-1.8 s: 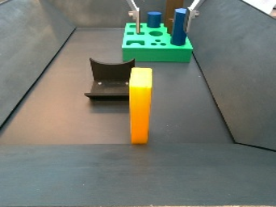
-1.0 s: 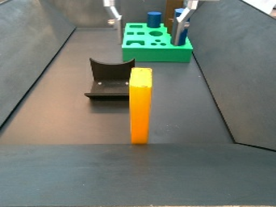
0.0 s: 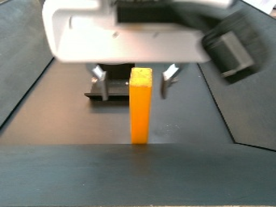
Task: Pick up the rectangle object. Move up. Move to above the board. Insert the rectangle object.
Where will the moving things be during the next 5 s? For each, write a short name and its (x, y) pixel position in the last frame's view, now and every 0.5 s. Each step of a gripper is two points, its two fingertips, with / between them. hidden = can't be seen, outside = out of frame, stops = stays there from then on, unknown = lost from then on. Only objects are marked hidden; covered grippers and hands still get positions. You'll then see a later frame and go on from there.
orange rectangular block: (140, 105) (133, 107) (131, 107) (128, 96) (124, 78) (116, 56) (116, 31) (131, 8) (138, 0) hidden hidden
gripper: (110, 97)/(158, 97) (122, 104)/(143, 104) (121, 104)/(142, 103) (116, 102)/(138, 101) (113, 77)/(138, 78) (100, 44)/(133, 47) outside/(132, 2) outside outside outside outside

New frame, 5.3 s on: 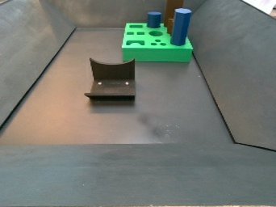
orange rectangular block: hidden hidden hidden hidden hidden hidden hidden (144, 0) (142, 1) (138, 2) (135, 9)
gripper: outside outside outside outside outside outside outside outside outside outside outside/(134, 3)

